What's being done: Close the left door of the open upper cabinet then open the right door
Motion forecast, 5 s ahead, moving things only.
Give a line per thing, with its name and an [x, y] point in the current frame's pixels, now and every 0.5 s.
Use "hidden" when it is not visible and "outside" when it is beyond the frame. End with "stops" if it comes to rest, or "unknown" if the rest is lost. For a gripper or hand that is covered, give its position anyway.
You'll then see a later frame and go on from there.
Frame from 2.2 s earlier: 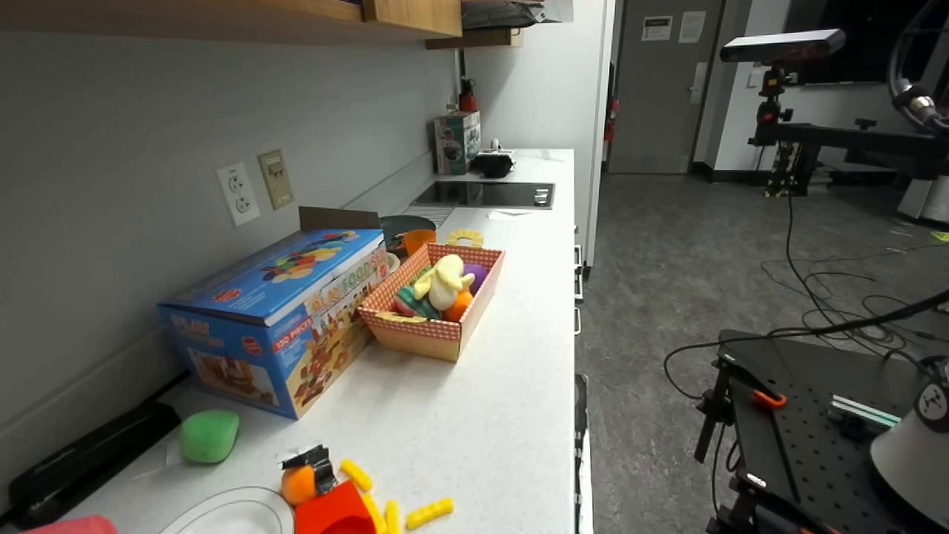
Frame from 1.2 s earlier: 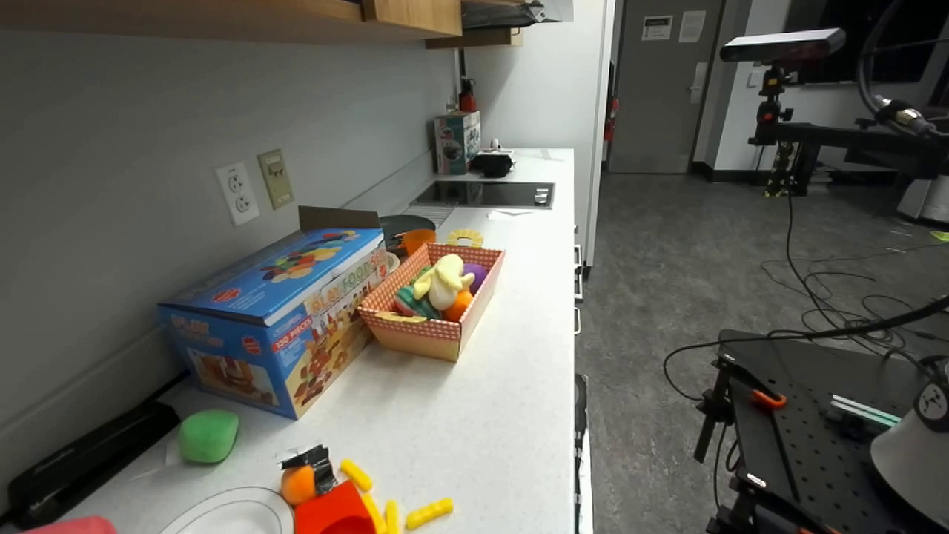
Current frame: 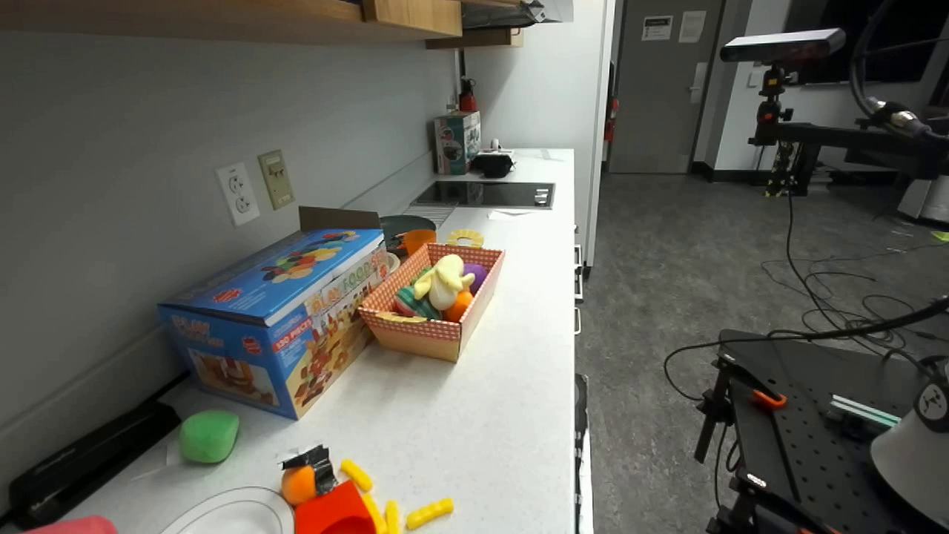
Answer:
wooden cabinet door: [492, 3] [486, 3] [480, 3] [474, 3] [463, 3] [399, 5] [335, 7] stops

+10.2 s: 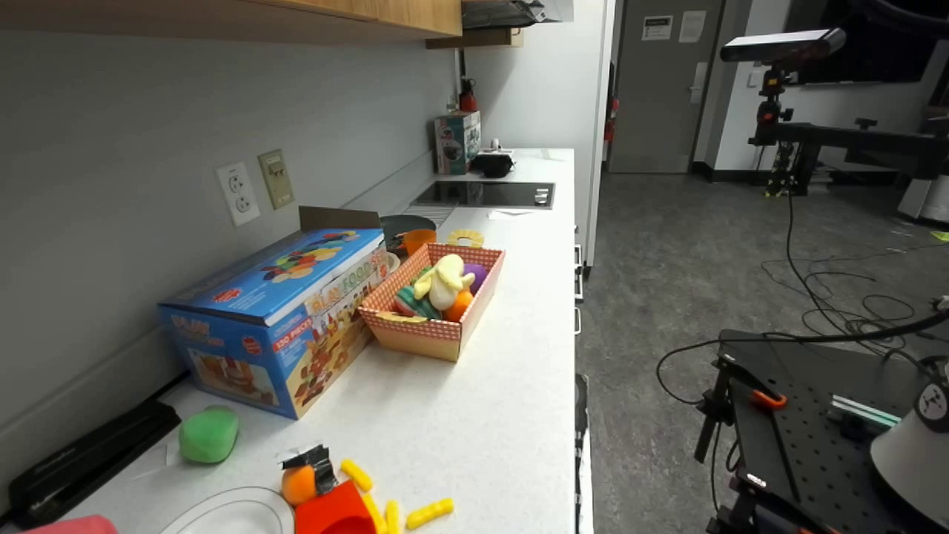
wooden cabinet door: [420, 15] [420, 15] [420, 15] [420, 15] [420, 15] [423, 15] [431, 15] [446, 14] [461, 14] [475, 13] [489, 13]

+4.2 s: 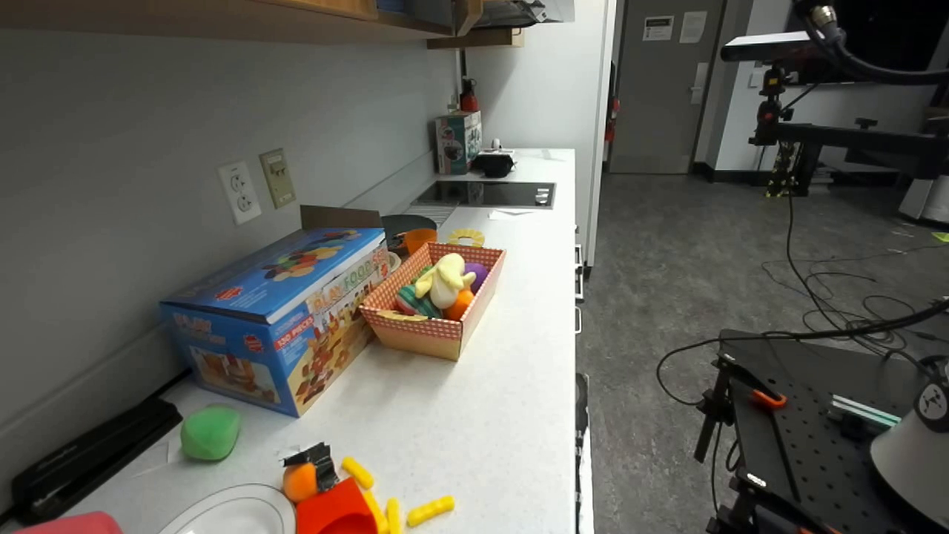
wooden cabinet door: [467, 13] [481, 13] [492, 13] [489, 13] [485, 13] [481, 13] [481, 13] [480, 13] [479, 13] [469, 13] [438, 14]

